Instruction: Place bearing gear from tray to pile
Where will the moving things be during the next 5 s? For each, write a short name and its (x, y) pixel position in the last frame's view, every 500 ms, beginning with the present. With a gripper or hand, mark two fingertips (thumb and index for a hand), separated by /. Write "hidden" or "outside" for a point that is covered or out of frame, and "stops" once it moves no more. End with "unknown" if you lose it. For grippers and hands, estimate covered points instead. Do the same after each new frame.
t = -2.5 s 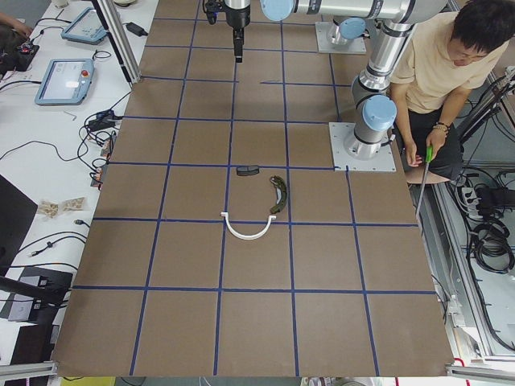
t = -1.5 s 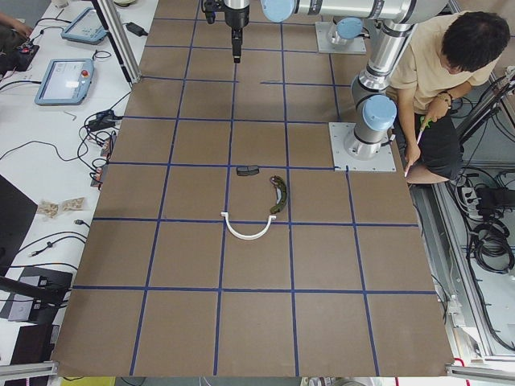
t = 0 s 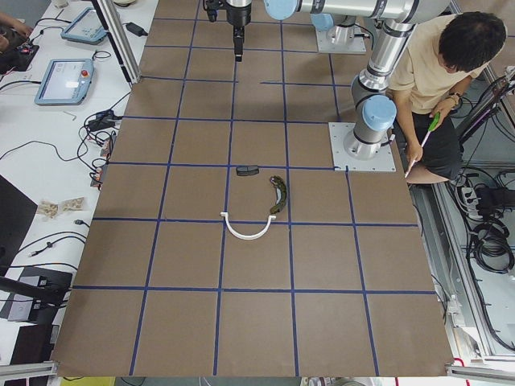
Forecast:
thin rod with green handle: (423, 143) (425, 145) (428, 153) stops
hand on the left: (420, 154)/(414, 163) (421, 158)/(414, 168) (435, 142)/(431, 152) (458, 112)/(458, 120) (483, 79)/(487, 84) (476, 83)/(480, 88) (469, 88)/(473, 92) (468, 92)/(472, 96) (453, 112)/(454, 118) (428, 143)/(426, 151) (420, 154)/(417, 162)
hand on the right: (432, 114)/(434, 126) (434, 116)/(436, 128) (437, 120)/(440, 131) (437, 123)/(441, 134) (435, 125)/(439, 137) (435, 125)/(438, 137) (435, 125)/(438, 138) (435, 125)/(438, 138) (434, 125)/(437, 136) (433, 123)/(437, 133) (431, 123)/(435, 132)
robot's right gripper: outside outside outside outside outside outside outside (246, 19)/(247, 17) (241, 60)/(242, 57) (240, 76)/(241, 72) (232, 56)/(235, 47)

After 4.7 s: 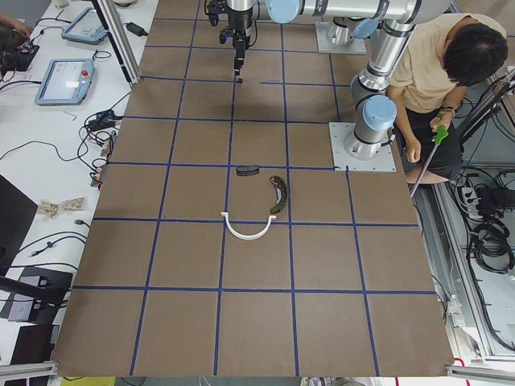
small black bearing gear: (240, 80) (240, 80) (240, 80) (240, 80) (240, 80) (240, 80) (240, 80) (240, 80) (240, 111) (239, 146) (239, 178)
thin rod with green handle: (430, 158) (428, 154) (425, 150) stops
robot's left gripper: (241, 65)/(240, 48) (234, 69)/(234, 52) (223, 69)/(223, 53) (229, 69)/(230, 55) (237, 78)/(238, 65) (238, 83)/(239, 72) (240, 84)/(241, 77) (240, 80)/(240, 77) (235, 87)/(235, 83) (233, 130)/(235, 126) (240, 179)/(242, 175)
robot's right gripper: (238, 75)/(240, 70) (229, 39)/(233, 29) outside outside outside outside outside outside outside outside outside

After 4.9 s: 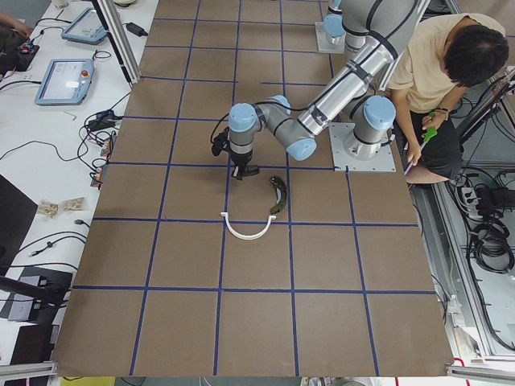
small black bearing gear: hidden hidden hidden (239, 67) (239, 72) (238, 78) (238, 81) (238, 81) (238, 81) (238, 81) (234, 101)
thin rod with green handle: (422, 149) (425, 145) (428, 141) (431, 138) (431, 138) (431, 139) (431, 140) (430, 143) stops
hand on the left: (418, 158)/(413, 165) (417, 160)/(411, 168) (416, 162)/(409, 171) (414, 164)/(407, 174) (414, 164)/(406, 173) (414, 163)/(406, 172) (413, 165)/(406, 174) (413, 168)/(407, 177) (412, 171)/(407, 179) (411, 168)/(406, 176) (414, 165)/(409, 173)
hand on the right: (424, 124)/(428, 132) (428, 120)/(432, 128) (432, 117)/(436, 125) (435, 114)/(440, 122) (436, 115)/(440, 123) (437, 116)/(441, 124) (436, 117)/(441, 125) (434, 120)/(438, 128) (432, 123)/(436, 130) (429, 122)/(432, 129) (430, 119)/(433, 127)
robot's left gripper: (240, 176)/(241, 171) (241, 191)/(244, 183) (232, 183)/(237, 168) (229, 143)/(233, 127) (238, 113)/(238, 97) (246, 89)/(244, 73) (243, 84)/(242, 71) (237, 86)/(236, 74) (237, 86)/(237, 80) stops
robot's right gripper: outside (243, 9)/(242, 7) (237, 54)/(238, 52) (240, 75)/(240, 73) (229, 47)/(230, 38) outside outside stops

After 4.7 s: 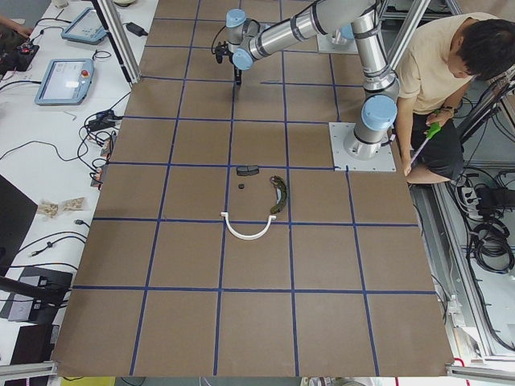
small black bearing gear: (238, 81) (233, 111) (227, 140) (224, 166) (228, 182) (232, 196) (234, 194) stops
hand on the left: (410, 167)/(406, 175) (416, 164)/(411, 172) (422, 161)/(417, 169) (426, 159)/(421, 168) (425, 160)/(421, 169) (425, 162)/(421, 170) (422, 162)/(416, 170) (420, 163)/(411, 171) (422, 162)/(413, 170) (442, 133)/(439, 137) (463, 104)/(465, 105)
hand on the right: (428, 121)/(431, 129) (431, 118)/(435, 126) (435, 114)/(438, 123) (437, 112)/(440, 122) (436, 113)/(439, 123) (434, 114)/(439, 124) (433, 115)/(437, 125) stops
robot's left gripper: (238, 84)/(238, 81) (229, 91)/(229, 87) (222, 128)/(223, 124) (227, 181)/(229, 176) (231, 198)/(233, 193) (233, 198)/(235, 193) (235, 194)/(237, 189) (234, 196)/(238, 185) (229, 178)/(234, 165) (226, 116)/(230, 102) (241, 61)/(243, 46)

